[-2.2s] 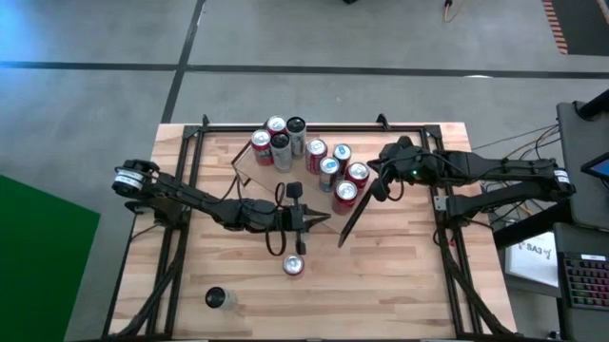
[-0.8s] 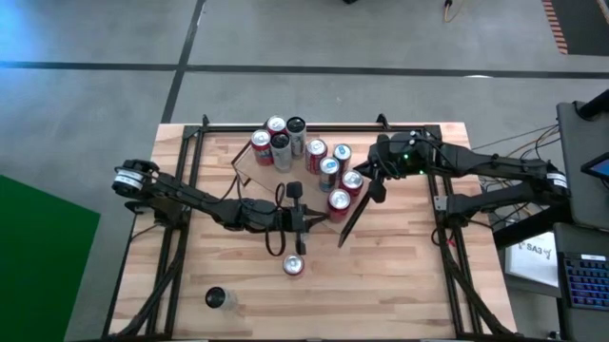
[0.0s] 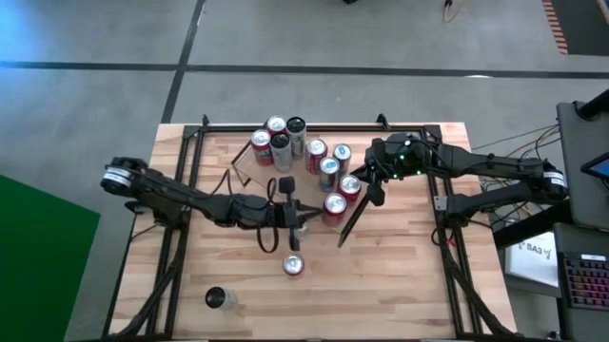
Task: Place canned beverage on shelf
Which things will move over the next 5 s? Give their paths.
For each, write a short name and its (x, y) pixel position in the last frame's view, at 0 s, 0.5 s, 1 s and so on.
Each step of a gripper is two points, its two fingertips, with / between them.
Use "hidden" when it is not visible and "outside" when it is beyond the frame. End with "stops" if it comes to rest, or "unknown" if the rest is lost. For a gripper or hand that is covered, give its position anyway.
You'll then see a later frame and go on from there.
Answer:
robot's left gripper: (324, 210)/(324, 210) (317, 208)/(317, 208) (286, 194)/(286, 194) (274, 171)/(274, 171) (272, 166)/(272, 166) stops
robot's right gripper: (349, 176)/(349, 176) (352, 171)/(352, 170) (355, 150)/(356, 150) (352, 136)/(352, 136) (348, 140)/(348, 140) (343, 147)/(343, 147) (340, 150)/(340, 150) (341, 137)/(341, 137) (337, 147)/(337, 147) (343, 143)/(343, 143) (341, 147)/(342, 147)

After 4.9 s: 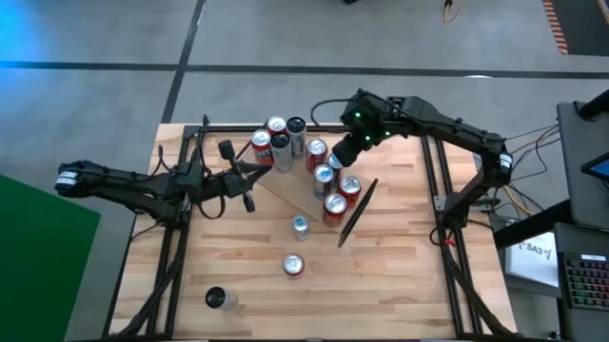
slim blue and silver can: (323, 182) (321, 185) (317, 189) (317, 189) (317, 189) (314, 193) stops
slim blue and silver can: (335, 169) (331, 174) (328, 176) (328, 176) (328, 176) (324, 179) stops
robot's left gripper: (272, 166)/(272, 166) (272, 166)/(272, 166) (272, 166)/(272, 166) (272, 166)/(272, 166) (272, 166)/(272, 166) (272, 166)/(272, 166) (272, 166)/(272, 166) (277, 176)/(277, 176) (297, 176)/(297, 176) stops
robot's right gripper: (343, 147)/(343, 147) (337, 154)/(337, 154) (333, 158)/(333, 158) (338, 149)/(338, 149) (334, 157)/(334, 157) (330, 165)/(330, 165) (327, 164)/(327, 164) (339, 159)/(339, 159) (351, 171)/(351, 171) stops

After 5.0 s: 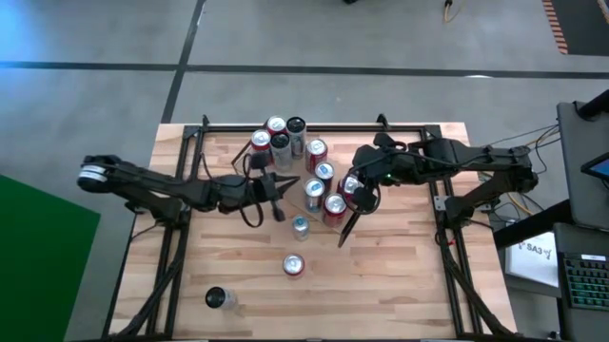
robot's left gripper: (300, 179)/(300, 179) (288, 200)/(288, 200) (293, 236)/(293, 236) (296, 245)/(296, 245) (274, 224)/(274, 224) (258, 187)/(258, 187) (250, 173)/(250, 173) stops
robot's right gripper: (350, 171)/(350, 171) (359, 182)/(359, 182) (358, 220)/(358, 220) (359, 222)/(359, 222) (355, 196)/(355, 196) (335, 164)/(335, 164) (326, 164)/(326, 164) (324, 168)/(324, 168) (327, 165)/(327, 165) (330, 168)/(330, 168) (327, 171)/(327, 171)

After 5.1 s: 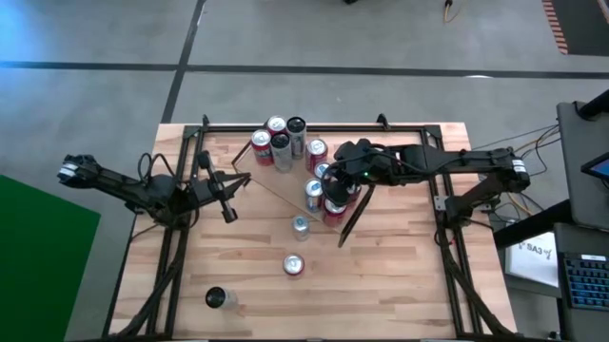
robot's right gripper: (328, 171)/(328, 171) (330, 174)/(330, 174) (331, 174)/(331, 174) (333, 173)/(333, 173) (326, 166)/(326, 166) (316, 153)/(316, 153) (314, 157)/(314, 157) (318, 160)/(318, 160) (317, 162)/(317, 162) (318, 165)/(318, 165) (319, 167)/(319, 167)

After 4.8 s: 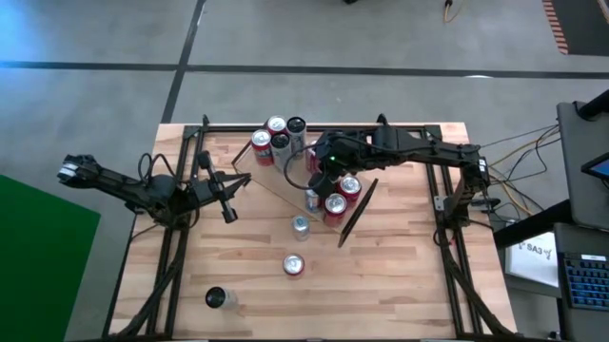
robot's right gripper: (320, 167)/(320, 167) (315, 162)/(315, 162) (315, 148)/(315, 148) (329, 133)/(329, 133) (332, 130)/(332, 130) (327, 134)/(327, 134) (322, 139)/(322, 139) (320, 142)/(320, 142) stops

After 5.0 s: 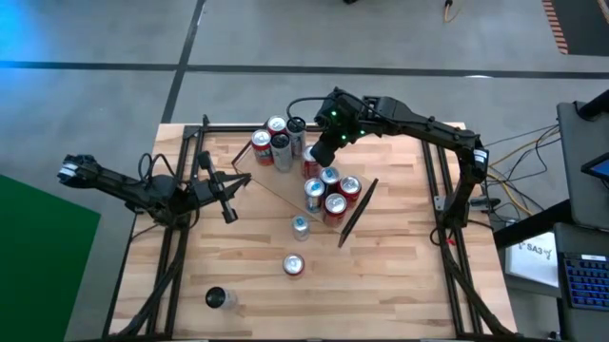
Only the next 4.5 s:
red soda can: (312, 162) (309, 166) (308, 167) (307, 167) (307, 168) (307, 168) (307, 170) (303, 176) stops
robot's right gripper: (317, 144)/(317, 144) (314, 147)/(314, 147) (310, 150)/(310, 150) (314, 142)/(314, 142) (316, 147)/(316, 147) (313, 149)/(313, 149) (310, 152)/(310, 152) stops

